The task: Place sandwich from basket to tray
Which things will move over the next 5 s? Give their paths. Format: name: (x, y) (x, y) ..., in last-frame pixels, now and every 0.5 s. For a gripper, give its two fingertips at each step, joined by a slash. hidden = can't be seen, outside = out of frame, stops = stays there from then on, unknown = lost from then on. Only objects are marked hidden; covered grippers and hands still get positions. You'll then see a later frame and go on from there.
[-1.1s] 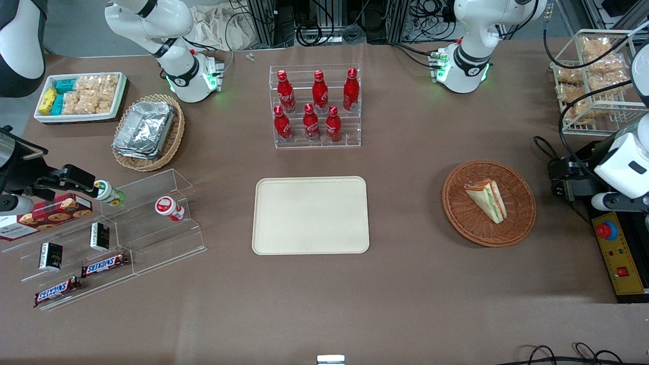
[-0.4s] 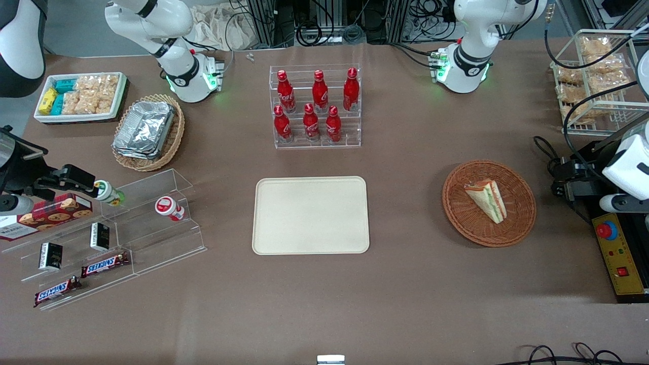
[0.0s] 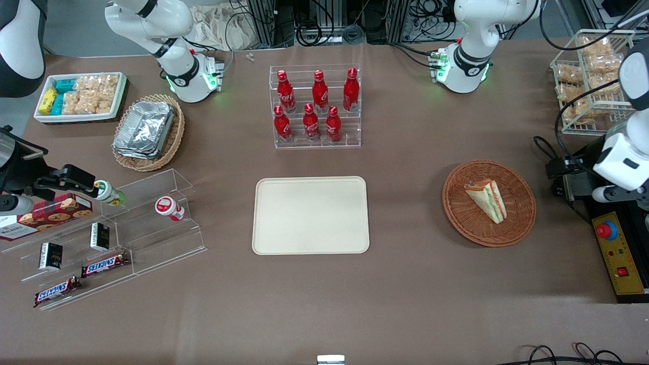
triangular sandwich: (487, 199) (487, 199) (487, 199) (487, 199) (487, 199) (492, 197) (480, 195) (450, 194) (419, 192) (391, 196) (366, 204)
gripper: (551, 177)/(590, 173) (525, 185)/(554, 171) (499, 193)/(522, 176) (484, 200)/(504, 182) (481, 198)/(499, 182) (491, 193)/(497, 187) (505, 184)/(509, 181) (496, 180)/(501, 177) (436, 170)/(442, 168) (377, 180)/(382, 179) (353, 190)/(358, 190)

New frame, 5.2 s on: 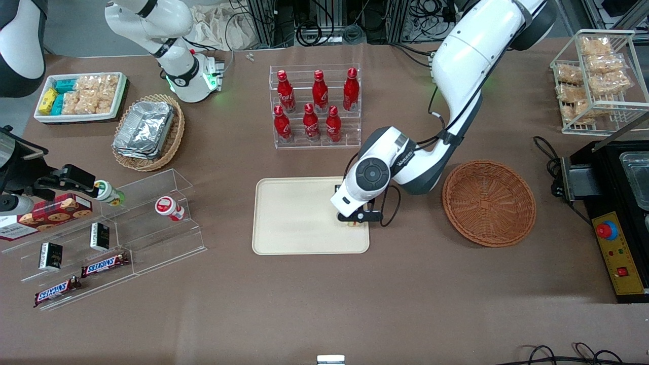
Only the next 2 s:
gripper: (352, 194)/(356, 194) (350, 199)/(364, 198) (363, 202)/(393, 198) (439, 202)/(475, 195) (531, 188)/(572, 186)

